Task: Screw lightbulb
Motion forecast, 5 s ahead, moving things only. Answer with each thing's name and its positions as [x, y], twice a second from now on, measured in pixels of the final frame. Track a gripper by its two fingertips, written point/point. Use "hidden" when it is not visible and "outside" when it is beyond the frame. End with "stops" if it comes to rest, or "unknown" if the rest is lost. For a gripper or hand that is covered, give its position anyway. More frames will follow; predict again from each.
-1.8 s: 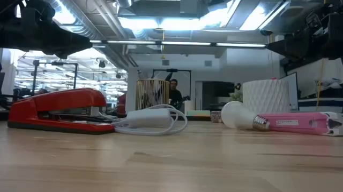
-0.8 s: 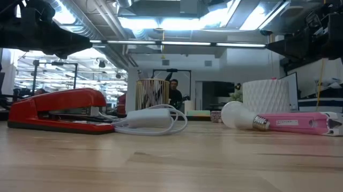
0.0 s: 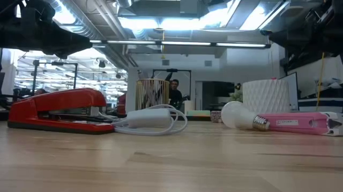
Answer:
white light bulb: [242, 117] [242, 117] [242, 117] [242, 117] [242, 117] [242, 117] [242, 117] [242, 117] [241, 117] [230, 116] [225, 114]
robot's right gripper: [269, 37]/[269, 38] [269, 39]/[269, 39] [270, 38]/[270, 38] [272, 34]/[269, 38] outside/[266, 15] [241, 24]/[242, 38] [234, 64]/[240, 74] [239, 90]/[247, 95] [245, 114]/[255, 116] [228, 128]/[238, 128] [227, 127]/[236, 127]

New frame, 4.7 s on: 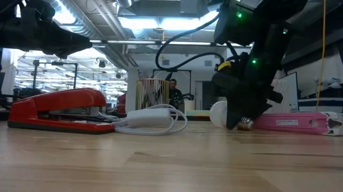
white light bulb: [228, 116] [223, 113] [215, 72] [225, 12] [232, 2] [232, 1] hidden hidden hidden hidden hidden
brass lamp socket base: [87, 107] [87, 107] [87, 107] [87, 107] [87, 107] [87, 107] [87, 107] [87, 107] [95, 106] [105, 105] [117, 98]
robot's left gripper: [92, 46]/[90, 42] [92, 46]/[90, 43] [92, 46]/[90, 42] [92, 46]/[90, 42] [93, 36]/[91, 26] [97, 37]/[97, 30] [99, 66]/[102, 67] [95, 92]/[98, 96] [97, 101]/[99, 105] [101, 103]/[102, 104] [114, 87]/[115, 87]
robot's right gripper: [228, 128]/[238, 128] [225, 122]/[232, 122] [215, 79]/[222, 82] [224, 19]/[227, 26] [230, 4]/[232, 11] outside/[230, 7] outside outside outside outside outside

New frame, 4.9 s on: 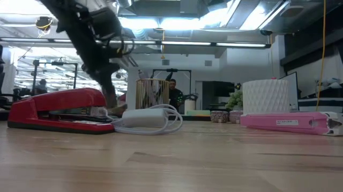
brass lamp socket base: [113, 105] [132, 73] [159, 35] [190, 55] [206, 80] [178, 103] [173, 108] [169, 110] [165, 111] stops
white coiled power cord with switch: [144, 120] [175, 122] [193, 121] [247, 127] [289, 132] [285, 136] [278, 135] stops
gold wire pen holder: [152, 102] [152, 102] [152, 102] [152, 102] [152, 102] [148, 102] [141, 103] stops
robot's left gripper: [113, 91]/[113, 91] [133, 59]/[134, 59] [154, 18]/[154, 18] [198, 25]/[198, 25] [198, 60]/[198, 59] [174, 89]/[174, 89] [171, 94]/[171, 94] [171, 92]/[172, 92] [181, 80]/[187, 76] [164, 20]/[167, 9] [131, 13]/[133, 4]

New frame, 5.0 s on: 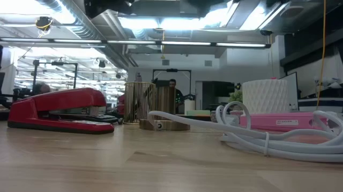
white light bulb: hidden hidden [178, 25] [175, 28] [170, 34] [164, 40] [162, 43] [161, 47] [160, 57] [166, 54] [168, 61]
robot's left gripper: [131, 13]/[133, 4] [120, 37]/[122, 32] [140, 45]/[143, 40] [147, 59]/[151, 54] [147, 59]/[151, 55] [146, 60]/[150, 56] [146, 60]/[150, 56] [140, 54]/[144, 49] [144, 54]/[147, 50] [150, 58]/[154, 55] [152, 57]/[156, 54]
robot's right gripper: outside [166, 3]/[164, 11] [179, 26]/[175, 33] [164, 36]/[161, 44] [156, 49]/[154, 56] [156, 49]/[154, 57] [156, 50]/[154, 58] [155, 53]/[154, 62] [154, 66]/[154, 72] [158, 62]/[157, 67] [158, 73]/[158, 77]

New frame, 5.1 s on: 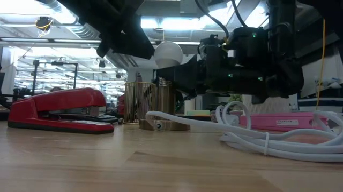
white light bulb: [168, 62] [168, 68] stops
robot's left gripper: [152, 57]/[156, 54] [164, 39]/[167, 35] [167, 39]/[171, 35] [173, 51]/[176, 48] [169, 54]/[173, 50] stops
robot's right gripper: [158, 73]/[158, 78] [157, 79]/[158, 83] [157, 79]/[158, 83] [157, 80]/[158, 84] [157, 81]/[158, 85] [157, 81]/[158, 86] [157, 76]/[158, 83] [164, 75]/[162, 83] [185, 72]/[180, 83] [202, 65]/[188, 83] [192, 72]/[188, 80]

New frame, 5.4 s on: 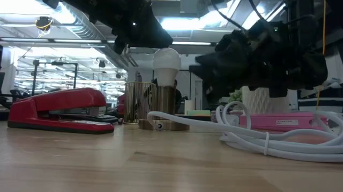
robot's left gripper: [167, 55]/[171, 52] [167, 55]/[171, 52] [167, 56]/[170, 52] [167, 55]/[171, 52] [167, 55]/[171, 52] [169, 53]/[172, 50] [173, 46]/[176, 43] [173, 32]/[176, 26] [164, 57]/[167, 52] [159, 54]/[161, 53] [153, 59]/[154, 58]
robot's right gripper: [197, 62]/[191, 70] [208, 10]/[206, 11] [165, 34]/[165, 35] [163, 37]/[163, 38] [163, 43]/[163, 43] [164, 50]/[164, 51] stops

